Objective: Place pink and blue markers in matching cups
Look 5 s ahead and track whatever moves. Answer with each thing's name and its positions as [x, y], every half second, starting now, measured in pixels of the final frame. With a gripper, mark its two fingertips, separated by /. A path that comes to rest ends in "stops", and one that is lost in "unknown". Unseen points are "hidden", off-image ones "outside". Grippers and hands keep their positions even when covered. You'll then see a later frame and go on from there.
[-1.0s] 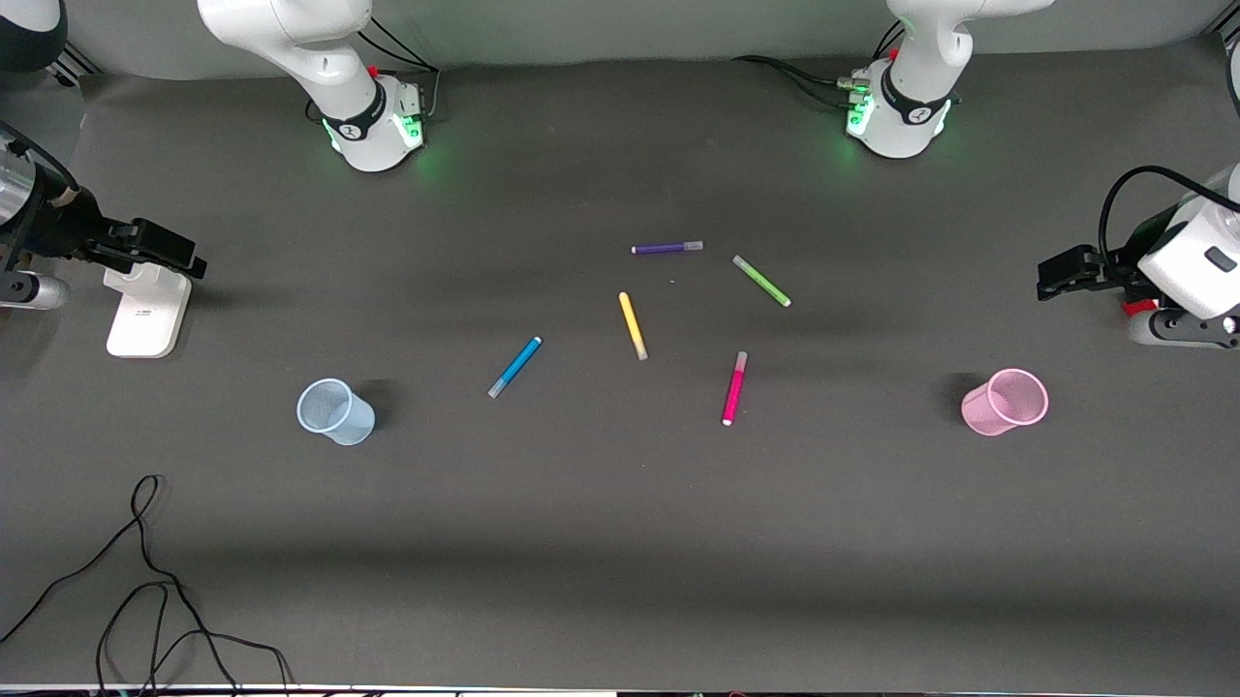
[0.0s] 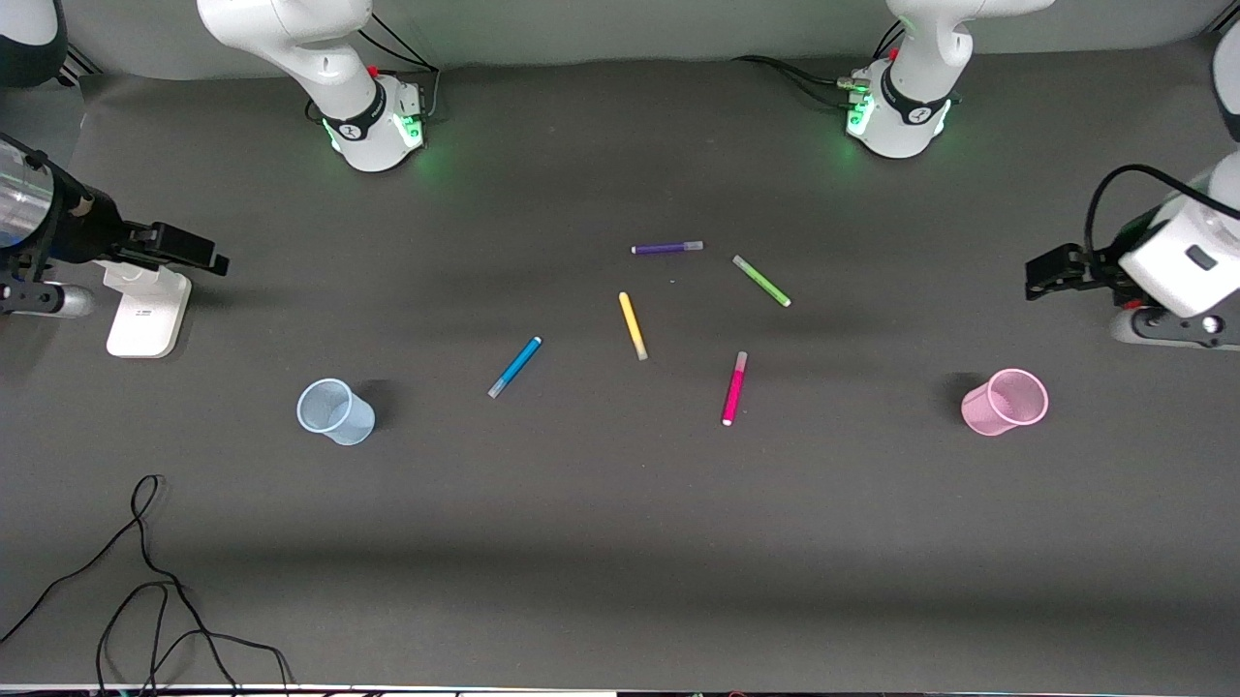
blue marker: [515, 368] [515, 368] [515, 368] [515, 368] [515, 368] [515, 368] [515, 368] [444, 348] [351, 323] [260, 299] [302, 327]
pink marker: [734, 389] [734, 389] [734, 389] [734, 389] [734, 389] [734, 389] [734, 389] [773, 388] [824, 385] [876, 383] [1022, 352]
robot's left gripper: [1029, 293]/[1110, 299] [902, 269]/[977, 291] [771, 273]/[835, 300] [735, 309]/[791, 334] [718, 349]/[768, 367] [715, 354]/[762, 371] [716, 358]/[756, 373] [733, 368]/[742, 371] [755, 377]/[764, 379] [860, 352]/[872, 353] [1036, 316]/[1048, 317]
robot's right gripper: [164, 264]/[225, 268] [252, 242]/[313, 252] [371, 260]/[425, 291] [456, 294]/[496, 327] [482, 318]/[516, 351] [510, 329]/[542, 359] [521, 336]/[543, 358] [530, 346]/[536, 352] [421, 307]/[428, 316] [283, 267]/[289, 276] [321, 297]/[326, 304]

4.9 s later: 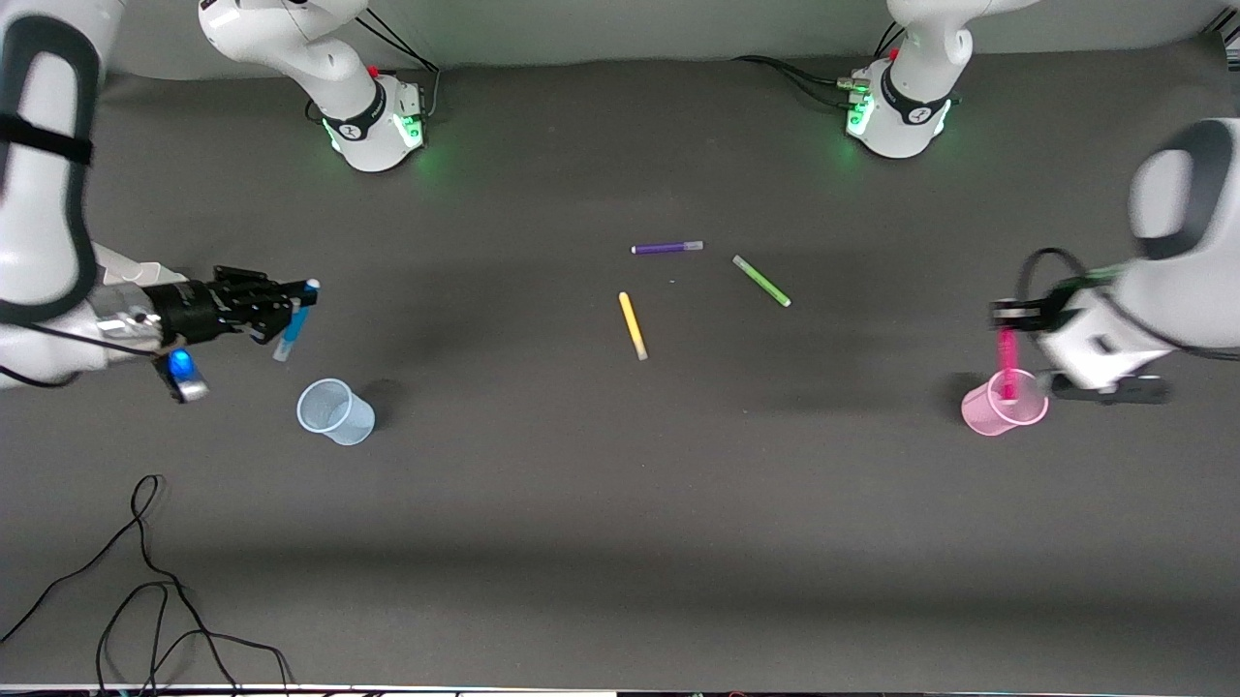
blue marker: [296, 321] [314, 339] [325, 353] [330, 364] [332, 372] [336, 392] [339, 409] stops
pink marker: [1007, 356] [1058, 340] [1065, 336] [1041, 345] [1023, 362] [1012, 383] [1007, 395] stops
robot's left gripper: [998, 322]/[1010, 323] [1065, 309]/[1077, 309] [1071, 308]/[1082, 308] [1040, 317]/[1051, 318] [1022, 336]/[1033, 337] [1016, 353]/[1031, 355] [1014, 367]/[1071, 372] [1057, 373]/[1123, 377] [1101, 341]/[1180, 346] [1070, 299]/[1150, 304] [1060, 276]/[1141, 283]
robot's right gripper: [310, 288]/[316, 295] [324, 312]/[330, 319] [332, 322]/[337, 328] [339, 338]/[344, 344] [343, 345]/[348, 351] [342, 348]/[349, 355] [325, 344]/[347, 365] [227, 315]/[266, 333] [120, 301]/[175, 312] [103, 291]/[164, 297] [137, 256]/[203, 254]

